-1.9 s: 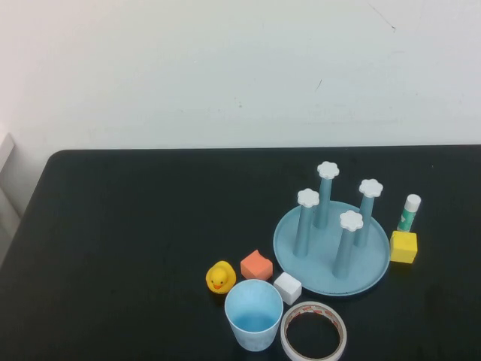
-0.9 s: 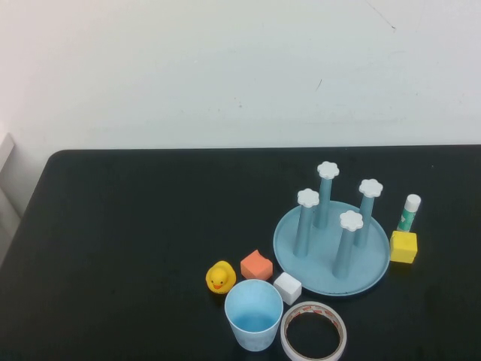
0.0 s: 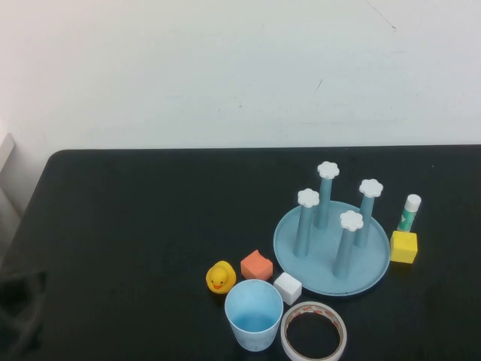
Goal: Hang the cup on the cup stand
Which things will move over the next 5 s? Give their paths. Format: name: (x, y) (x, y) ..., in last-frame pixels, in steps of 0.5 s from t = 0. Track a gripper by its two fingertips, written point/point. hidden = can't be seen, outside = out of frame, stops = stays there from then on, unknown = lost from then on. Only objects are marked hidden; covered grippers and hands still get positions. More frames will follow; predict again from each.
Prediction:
light blue plastic cup: (254, 314) (254, 314) (254, 314) (254, 313) (252, 310) (250, 307) (250, 286) (256, 259) (200, 164) (216, 180) (220, 183)
robot's left gripper: (40, 275)/(40, 275) (89, 231)/(89, 231) (238, 282)/(238, 283) (242, 292)/(279, 319) (241, 302)/(273, 318) (250, 320)/(254, 322) (256, 240)/(258, 241) (247, 234)/(249, 235) (186, 132)/(188, 133) (202, 150)/(204, 151) (205, 151)/(207, 152)
robot's right gripper: outside outside outside outside outside outside outside outside outside (371, 216)/(374, 241) (261, 122)/(273, 162)

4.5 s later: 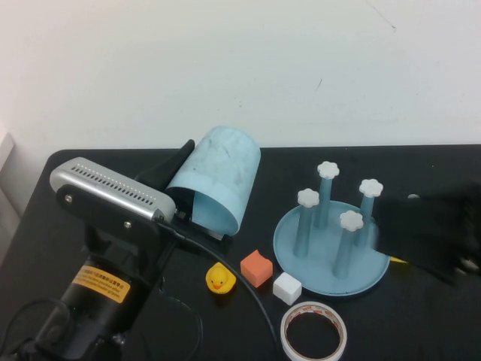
light blue plastic cup: (216, 180) (220, 183) (223, 185) (222, 185) (211, 172) (241, 133) (318, 80) (335, 118) (330, 147) (334, 141) (332, 147)
robot's left gripper: (202, 150)/(204, 151) (205, 151)/(207, 152) (199, 148)/(201, 148) (211, 151)/(213, 152) (200, 148)/(204, 150) (173, 144)/(213, 162) (134, 241)/(137, 242) (144, 274)/(144, 274) (147, 275)/(147, 275) (133, 270)/(133, 270) (138, 295)/(138, 295)
robot's right gripper: (371, 216)/(374, 241) (261, 122)/(273, 162) (199, 127)/(224, 166) (188, 139)/(214, 179) (188, 141)/(211, 173) (226, 101)/(250, 120) (294, 77)/(319, 51) (319, 122)/(348, 92) (309, 159)/(332, 131) (310, 157)/(336, 128) (313, 144)/(339, 119)

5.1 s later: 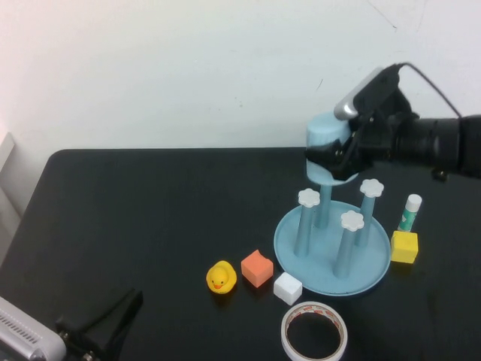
light blue plastic cup: (331, 149) (331, 163) (331, 177) (331, 191) stops
robot's left gripper: (141, 298)/(142, 298) (121, 292)/(121, 292) (110, 283)/(110, 283) outside (2, 281)/(2, 281) stops
robot's right gripper: (310, 153)/(336, 129) (306, 174)/(334, 148) (346, 101)/(348, 99) (415, 102)/(415, 102) outside outside outside outside outside outside outside

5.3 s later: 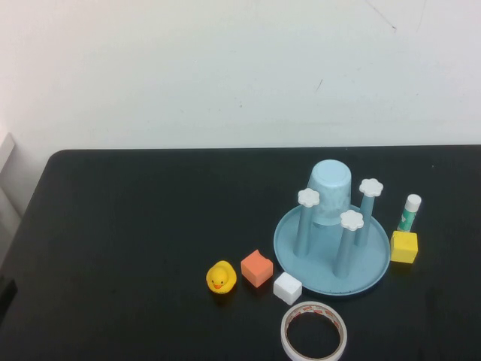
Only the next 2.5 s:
robot's left gripper: (3, 281)/(3, 281) (6, 274)/(6, 274) outside outside outside outside

